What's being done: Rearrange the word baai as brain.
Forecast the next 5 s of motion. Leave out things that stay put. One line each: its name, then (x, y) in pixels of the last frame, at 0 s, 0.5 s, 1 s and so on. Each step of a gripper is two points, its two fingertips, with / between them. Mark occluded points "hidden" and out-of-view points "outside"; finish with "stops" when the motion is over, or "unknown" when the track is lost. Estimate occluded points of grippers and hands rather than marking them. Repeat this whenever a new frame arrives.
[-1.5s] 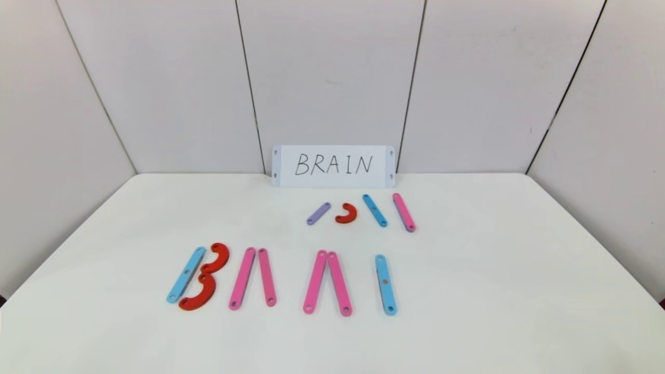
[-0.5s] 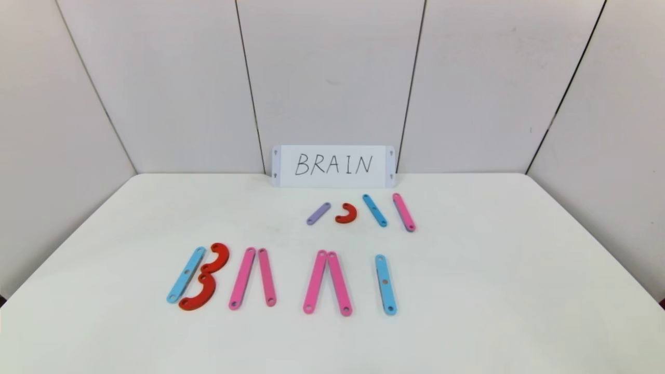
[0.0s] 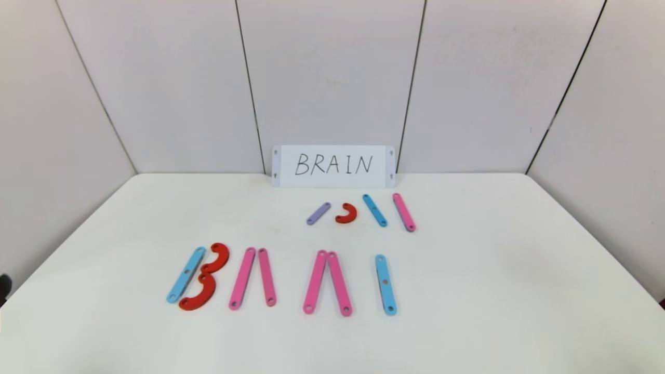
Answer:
pink bar with blue underside: (242, 278) (242, 278) (242, 278) (242, 278) (242, 278) (242, 278) (242, 278) (243, 279) (243, 279) (244, 279) (245, 250)
robot's left gripper: outside/(11, 272) (31, 170)/(102, 176) (131, 196)/(181, 209) (185, 232)/(229, 253) (204, 260)/(246, 280) (211, 268)/(253, 286) (216, 271)/(257, 289) (217, 275)/(258, 292) (230, 282)/(246, 289) (235, 285)/(241, 287) (239, 259)/(245, 261)
robot's right gripper: outside (643, 150)/outside (526, 158)/(581, 153) (483, 175)/(532, 169) (477, 184)/(524, 178) (477, 187)/(524, 180) stops

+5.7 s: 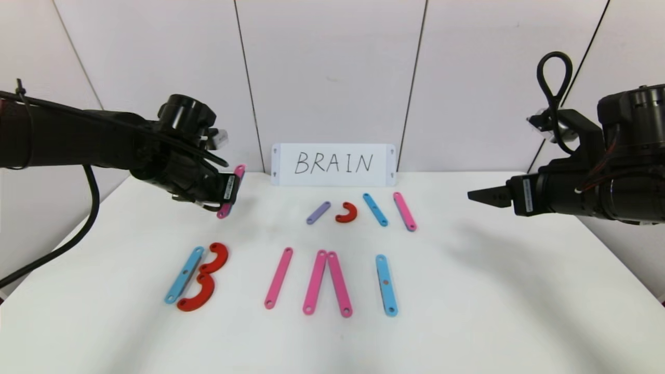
pink bar with blue underside: (231, 192) (226, 194) (224, 201) (224, 203) (228, 210) (230, 211) (232, 213) hidden hidden hidden hidden
robot's left gripper: (224, 198)/(230, 198) (222, 200)/(228, 200) (219, 206)/(225, 206) (218, 208)/(224, 209) (210, 207)/(233, 209) (201, 201)/(239, 204) (220, 216)/(259, 223) (246, 240)/(288, 255) (251, 253)/(293, 268) (251, 257)/(293, 272) (258, 262)/(289, 274)

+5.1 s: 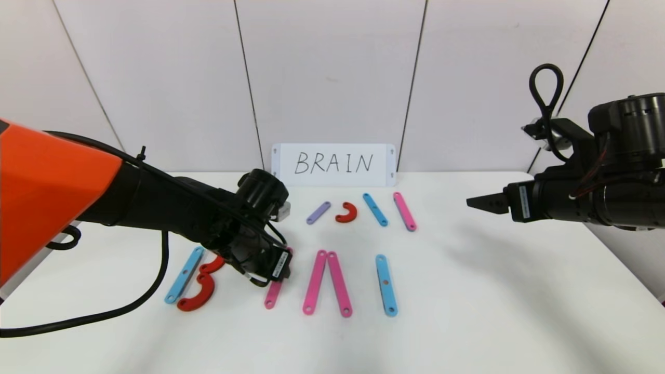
pink bar: (279, 277) (273, 268) (280, 241) (308, 217) (334, 226) (352, 226) (357, 228) stops
robot's left gripper: (261, 264)/(284, 273) (270, 267)/(275, 269) (279, 232)/(284, 233) (307, 205)/(313, 206) (335, 219)/(340, 220) (352, 220)/(358, 221) (356, 223)/(361, 224) (352, 223)/(366, 225) (340, 218)/(378, 225) (316, 193)/(355, 198) (255, 186)/(293, 186)

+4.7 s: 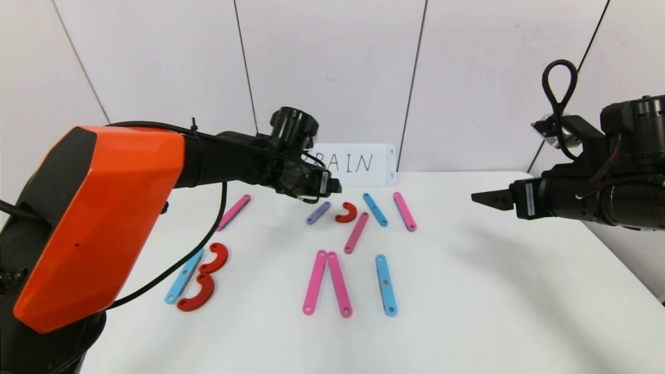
pink bar with blue underside: (233, 213) (233, 213) (233, 213) (233, 213) (233, 213) (233, 216) (233, 222) (234, 227) (235, 247) (239, 262) (243, 266)
robot's left gripper: (298, 186)/(336, 189) (235, 188)/(274, 187) (208, 197)/(246, 196) (208, 205)/(246, 206) (217, 207)/(248, 210) (231, 211)/(237, 211) (228, 209)/(234, 209) (231, 220)/(238, 220) (232, 246)/(239, 246) (235, 260)/(243, 260) (240, 265)/(247, 265)
robot's right gripper: (480, 195)/(527, 189) (476, 198)/(523, 192) (471, 204)/(516, 197) stops

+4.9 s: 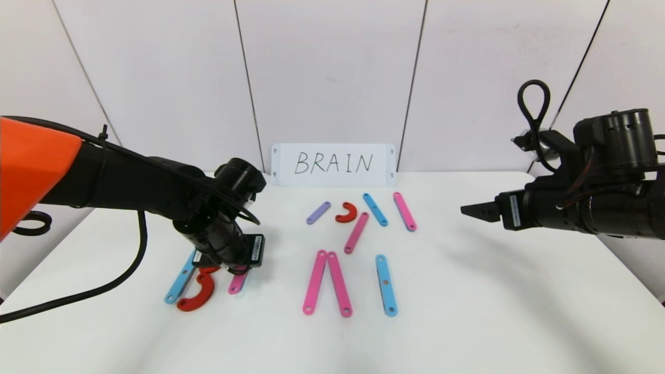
pink bar with blue underside: (243, 265) (244, 270) (245, 275) stops
robot's left gripper: (239, 264)/(247, 264) (241, 269)/(249, 270) (242, 273)/(249, 273) (234, 274)/(259, 275) (227, 264)/(275, 265) (245, 217)/(289, 225) (277, 188)/(313, 203) (297, 192)/(330, 208) (308, 201)/(341, 219) (315, 201)/(347, 221) (317, 200)/(349, 221)

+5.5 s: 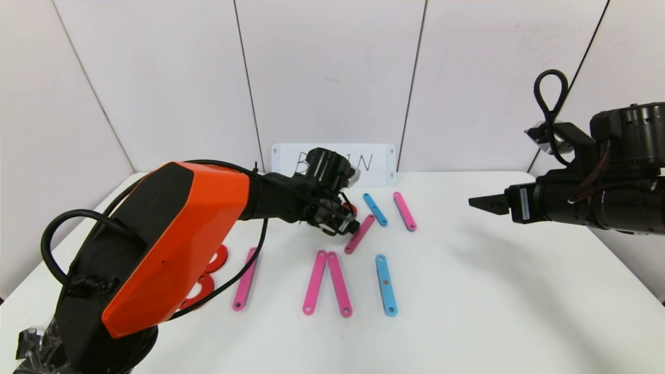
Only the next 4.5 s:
red curved piece: (347, 213) hidden hidden hidden hidden hidden hidden hidden hidden (279, 243)
robot's left gripper: (324, 203)/(356, 224) (332, 202)/(363, 223) (334, 205)/(366, 226) (342, 210)/(358, 221) (347, 215)/(352, 218) (346, 211)/(350, 214) (340, 195)/(344, 198) (314, 197)/(320, 199) (288, 219)/(294, 220) (277, 245)/(283, 247)

